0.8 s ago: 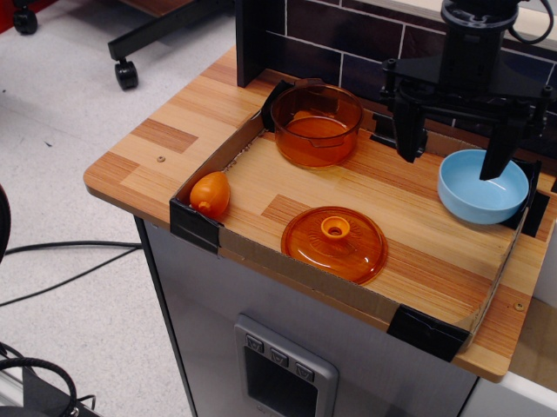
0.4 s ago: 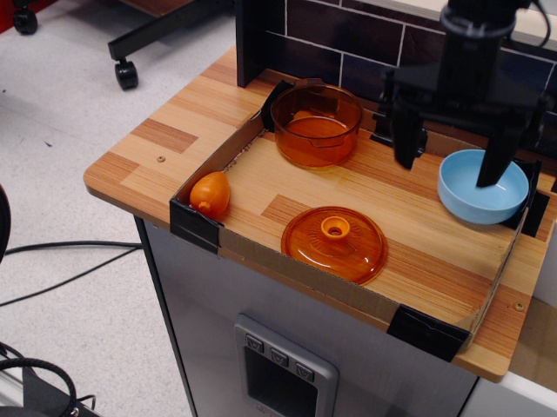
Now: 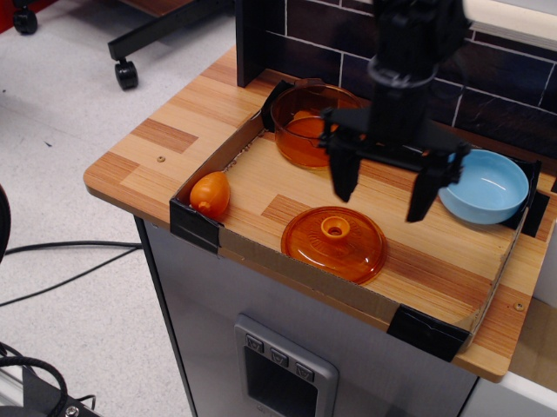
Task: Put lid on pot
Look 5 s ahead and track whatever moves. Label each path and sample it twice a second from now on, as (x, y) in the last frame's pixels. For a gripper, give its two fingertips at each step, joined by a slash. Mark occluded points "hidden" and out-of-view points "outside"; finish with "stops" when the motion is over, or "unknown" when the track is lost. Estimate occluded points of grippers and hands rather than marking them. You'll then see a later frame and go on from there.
orange transparent lid: (334, 244) (334, 244) (334, 244) (334, 244) (336, 247) (350, 240) (368, 205) (352, 150) (334, 131) (327, 115) (320, 110)
black robot gripper: (344, 201)/(413, 221) (330, 208)/(396, 228) (317, 215)/(378, 236) (303, 223)/(360, 243) (310, 239)/(348, 252) (327, 235)/(359, 244) (346, 199)/(380, 205) (333, 146)/(367, 147) (319, 127)/(351, 127) (313, 113)/(345, 112) (304, 107)/(335, 106)

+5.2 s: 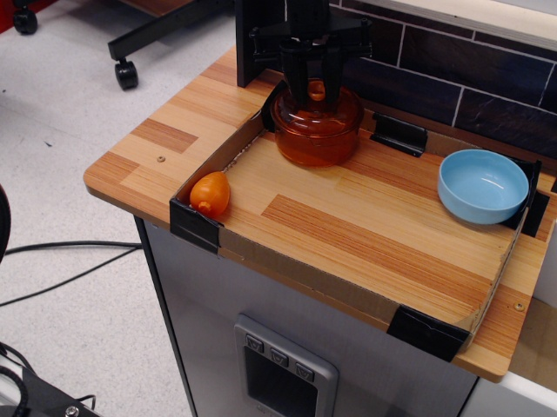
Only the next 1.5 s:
black robot gripper: (300, 104)/(332, 104) (296, 101)/(339, 102) (292, 97)/(347, 99) (288, 95)/(353, 97)

